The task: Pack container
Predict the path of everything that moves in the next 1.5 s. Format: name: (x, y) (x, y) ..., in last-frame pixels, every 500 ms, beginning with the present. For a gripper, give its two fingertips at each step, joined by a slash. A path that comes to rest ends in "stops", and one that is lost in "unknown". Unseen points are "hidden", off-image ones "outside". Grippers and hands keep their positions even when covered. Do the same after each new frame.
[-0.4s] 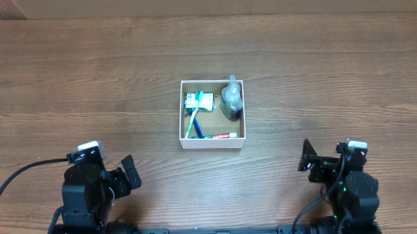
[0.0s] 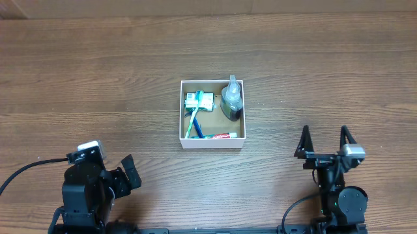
robot's left gripper: (94, 169)/(130, 158) (94, 169)/(130, 158) (95, 165)/(131, 156) (106, 137)/(143, 139)
robot's right gripper: (305, 128)/(340, 128) (298, 132)/(332, 130) stops

